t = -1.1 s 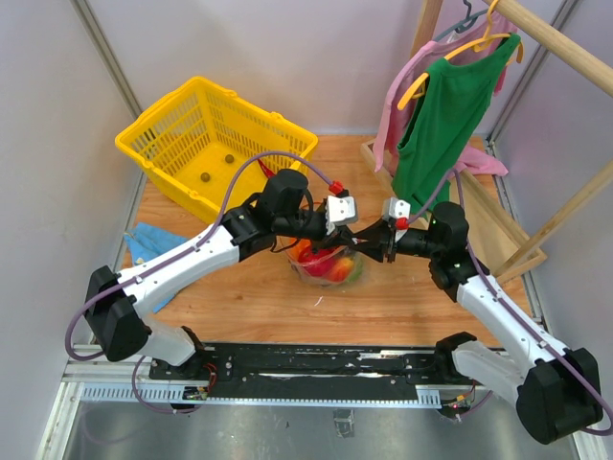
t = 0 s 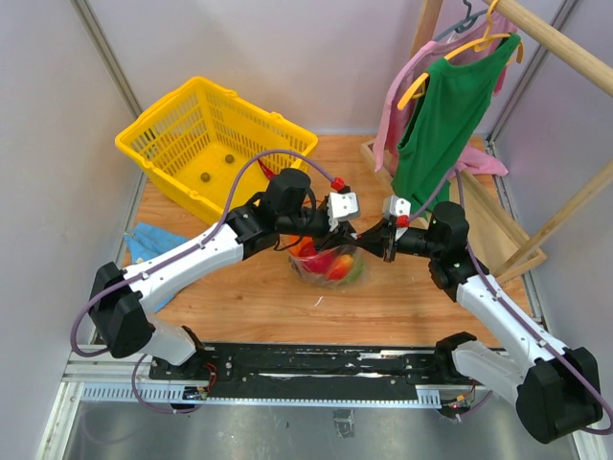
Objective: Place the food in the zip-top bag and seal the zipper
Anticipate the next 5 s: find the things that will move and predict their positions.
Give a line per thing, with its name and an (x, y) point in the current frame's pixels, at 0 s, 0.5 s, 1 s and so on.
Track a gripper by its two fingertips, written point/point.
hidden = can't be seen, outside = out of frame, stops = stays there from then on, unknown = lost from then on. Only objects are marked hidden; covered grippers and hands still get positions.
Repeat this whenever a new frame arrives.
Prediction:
robot's left gripper: (355, 236)/(356, 242) (353, 238)/(353, 239) (346, 236)/(347, 238) (347, 237)/(347, 238) (348, 238)/(349, 240) (349, 235)/(350, 236) (346, 234)/(346, 235) (350, 238)/(351, 239) (350, 239)/(350, 240) (345, 237)/(346, 239) (331, 231)/(331, 232)
robot's right gripper: (349, 240)/(350, 240) (354, 238)/(354, 237) (354, 241)/(356, 237) (354, 237)/(355, 230) (352, 236)/(353, 231) (355, 230)/(356, 229) (361, 226)/(363, 222) (350, 242)/(353, 229) (345, 240)/(346, 239) (351, 237)/(352, 236) (360, 229)/(360, 228)

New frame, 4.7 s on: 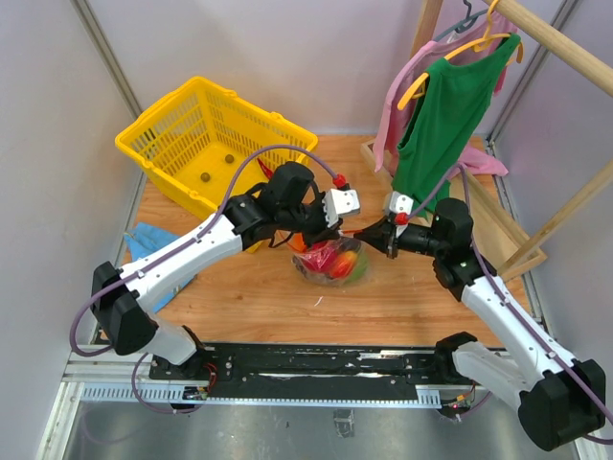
clear zip-top bag of fruit: (329, 258) (329, 254) (324, 256) (323, 257) (322, 257) (325, 255) (348, 248) (359, 246) (351, 241) (346, 236) (346, 236)
robot's left gripper: (339, 234)/(339, 235) (328, 231)/(329, 232) (317, 236)/(317, 237) (324, 236)/(325, 237) (326, 237)/(326, 238) (330, 231)/(330, 232) (324, 237)/(325, 238) (316, 243)/(317, 244) (304, 243)/(305, 244) (288, 243)/(294, 246) (252, 214)/(284, 223)
robot's right gripper: (354, 234)/(355, 233) (363, 226)/(363, 225) (370, 215)/(373, 211) (347, 235)/(351, 216) (336, 231)/(336, 224) (347, 219)/(348, 218) (379, 206)/(380, 205) (397, 204)/(398, 203) (375, 196)/(376, 195) (366, 193)/(392, 174) (403, 210)/(441, 200)

